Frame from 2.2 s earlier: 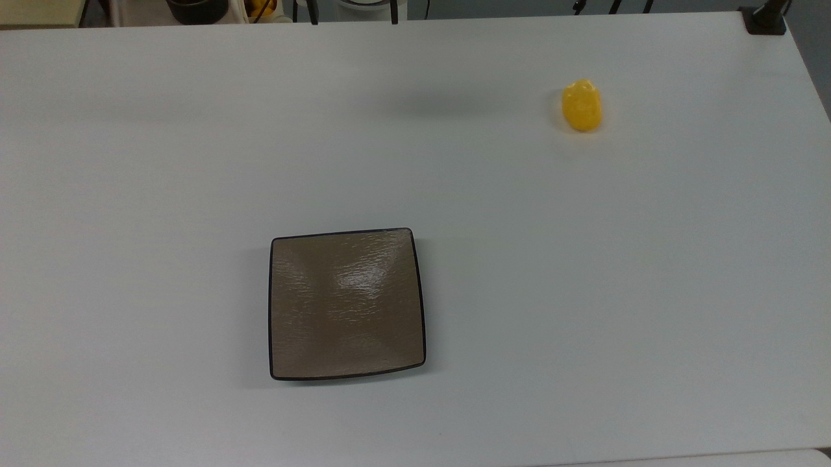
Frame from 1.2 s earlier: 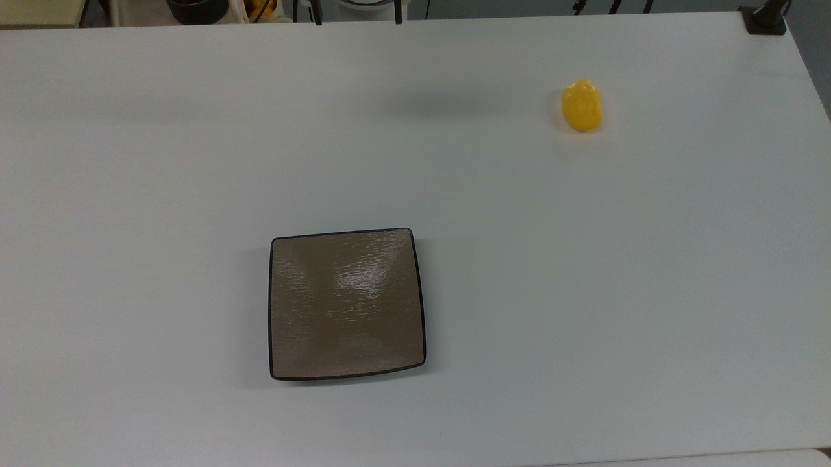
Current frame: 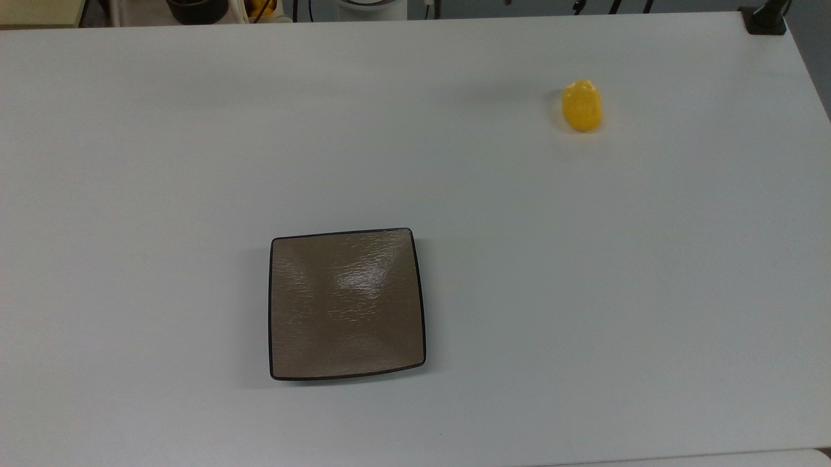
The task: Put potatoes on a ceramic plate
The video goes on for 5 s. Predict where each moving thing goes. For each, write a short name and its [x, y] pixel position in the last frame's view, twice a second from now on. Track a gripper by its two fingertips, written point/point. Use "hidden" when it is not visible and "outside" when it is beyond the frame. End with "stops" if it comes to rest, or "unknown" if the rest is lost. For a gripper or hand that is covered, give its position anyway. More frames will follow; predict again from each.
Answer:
yellow potato: [582, 105] [582, 105] [582, 105] [582, 105] [582, 105] [582, 105] [582, 105] [580, 102] [577, 96] [534, 69] [471, 51]
gripper: [439, 13]/[504, 0] outside [536, 35]/[594, 23] [543, 75]/[597, 64] [553, 91]/[604, 80] [552, 108]/[601, 98] [556, 114]/[596, 105] [562, 115]/[592, 109] [556, 108]/[588, 102] [513, 78]/[551, 77] [442, 58]/[485, 53]

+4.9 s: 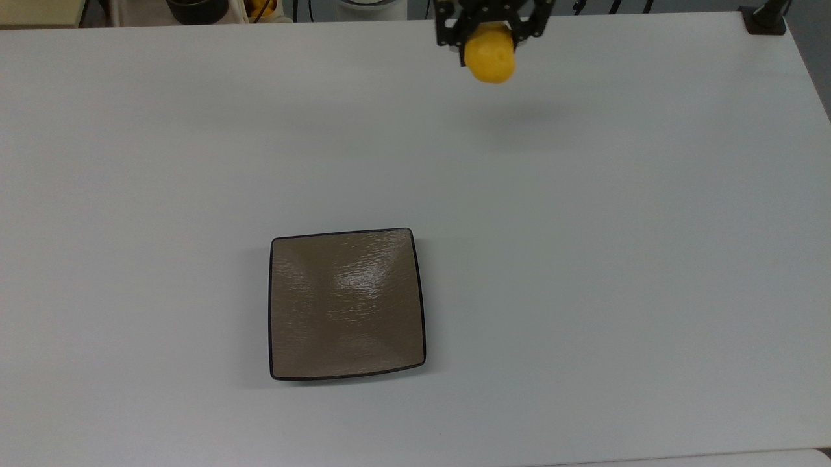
yellow potato: [490, 52] [428, 54] [372, 109] [342, 200] [343, 260] [347, 294] [347, 304] stops
gripper: [465, 63]/[506, 60] [400, 62]/[442, 55] [350, 120]/[393, 116] [319, 213]/[363, 211] [323, 282]/[364, 280] [328, 306]/[368, 304] [318, 305]/[377, 302] [311, 303]/[377, 300] [273, 190]/[348, 190] [270, 51]/[346, 55] outside

